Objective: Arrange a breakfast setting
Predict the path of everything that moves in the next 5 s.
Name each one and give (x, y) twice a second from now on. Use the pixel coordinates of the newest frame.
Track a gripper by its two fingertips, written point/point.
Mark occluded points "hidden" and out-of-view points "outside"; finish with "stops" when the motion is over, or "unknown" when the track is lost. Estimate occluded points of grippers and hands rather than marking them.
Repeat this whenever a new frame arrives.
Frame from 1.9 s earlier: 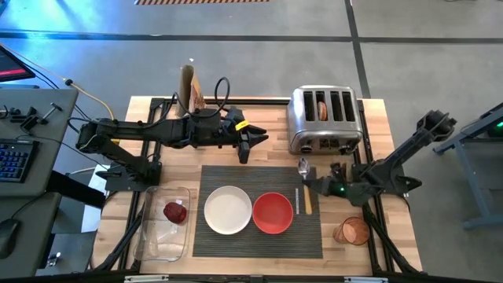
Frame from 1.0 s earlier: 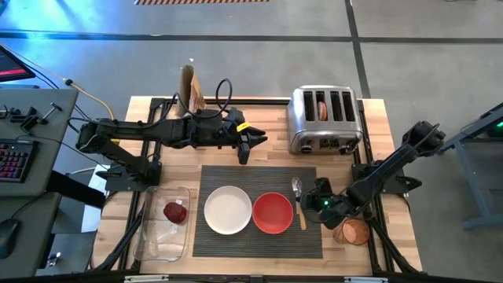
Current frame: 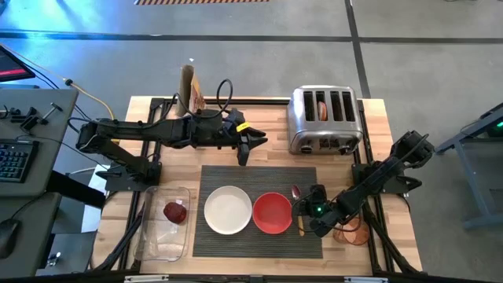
robot's left gripper: (266, 135)/(268, 139) (266, 135)/(268, 139) (266, 133)/(268, 138) (266, 134)/(268, 138) (266, 135)/(268, 139) (263, 133)/(265, 137) (245, 125)/(246, 129) (236, 129)/(238, 133) stops
robot's right gripper: (295, 207)/(295, 207) (295, 209)/(296, 209) (295, 210)/(296, 210) (295, 209)/(297, 210) (295, 208)/(298, 209) (300, 201)/(304, 202) (307, 167)/(310, 167) (322, 121)/(325, 121) (329, 99)/(332, 99) (328, 86)/(332, 86) (323, 91)/(327, 91)

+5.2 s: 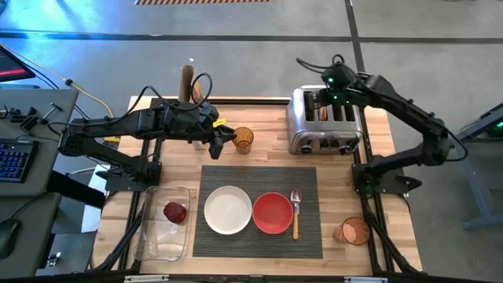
bagel half: (322, 112) (322, 112) (322, 112) (322, 112) (322, 112) (324, 107) (329, 99) (312, 108) (283, 141) (266, 170) (255, 187)
robot's left gripper: (235, 131)/(237, 135) (235, 131)/(237, 135) (235, 131)/(237, 135) (235, 131)/(237, 135) (235, 131)/(237, 135) (235, 131)/(237, 135) (235, 134)/(237, 138) (235, 145)/(236, 149) (234, 162)/(233, 168) (233, 173)/(232, 178) (236, 185)/(234, 191)
robot's right gripper: (319, 96)/(324, 96) (320, 104)/(325, 103) (320, 108)/(324, 107) (321, 109)/(323, 109) (322, 108)/(322, 108) (327, 99)/(327, 99) (330, 88)/(330, 88) (314, 103)/(314, 103) (291, 133)/(291, 133) (274, 160)/(274, 160) (262, 178)/(262, 178)

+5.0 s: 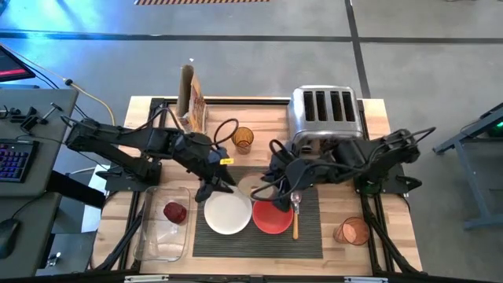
bagel half: (255, 187) (253, 189) (252, 189) (250, 189) (241, 193) (231, 199) (225, 204) stops
robot's left gripper: (236, 185)/(234, 191) (238, 188)/(235, 197) (242, 187)/(241, 194) (242, 190)/(242, 191) (238, 193)/(238, 194) (222, 198)/(222, 199) (216, 205)/(216, 206) stops
robot's right gripper: (262, 178)/(262, 178) (259, 181)/(259, 181) (257, 180)/(257, 180) (257, 181)/(257, 181) (256, 185)/(259, 177) (260, 179)/(264, 170) (268, 171)/(271, 162) stops

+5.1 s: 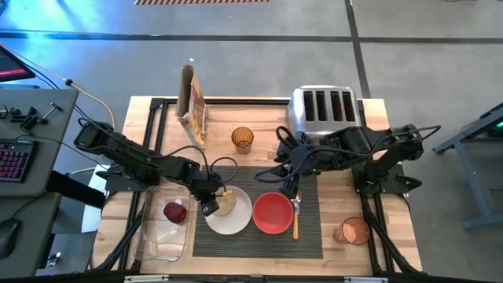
robot's left gripper: (214, 205)/(214, 207) (212, 200)/(215, 204) (212, 200)/(215, 204) (212, 201)/(215, 205) (222, 200)/(223, 204) (236, 186)/(236, 190) (235, 175)/(234, 180) (224, 179)/(222, 183) (211, 184)/(212, 188) (203, 183)/(205, 187) (196, 171)/(199, 175)
robot's right gripper: (271, 172)/(275, 163) (271, 171)/(275, 163) (276, 171)/(280, 163) (277, 171)/(281, 163) (280, 167)/(284, 158) (294, 143)/(297, 134) (314, 134)/(317, 126) (311, 145)/(313, 137) stops

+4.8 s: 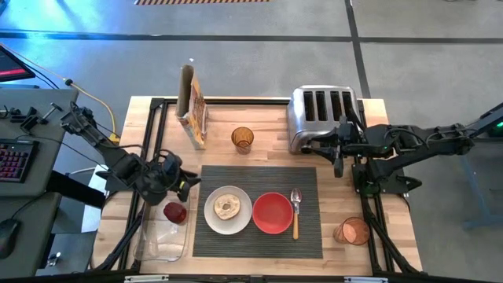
robot's left gripper: (198, 176)/(202, 180) (194, 166)/(198, 170) (190, 155)/(195, 158) (190, 151)/(196, 153) (189, 141)/(201, 144) (188, 138)/(203, 139) (187, 131)/(203, 131) (186, 128)/(201, 127) (191, 128)/(196, 128) (193, 128)/(193, 128) (192, 128)/(192, 128)

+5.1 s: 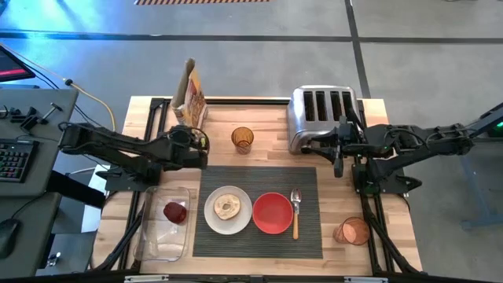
cereal box: (189, 101) (189, 97) (190, 89) (207, 98) (227, 127) (246, 155) (243, 169) (234, 179) (228, 178) (227, 181) (231, 183)
robot's left gripper: (191, 127)/(191, 127) (188, 122)/(188, 122) (186, 110)/(186, 110) (198, 117)/(198, 117) (213, 132)/(213, 132) (212, 153)/(212, 153) (208, 163)/(208, 163) (207, 167)/(207, 167) (209, 165)/(209, 165) (210, 168)/(210, 168) (216, 171)/(216, 171)

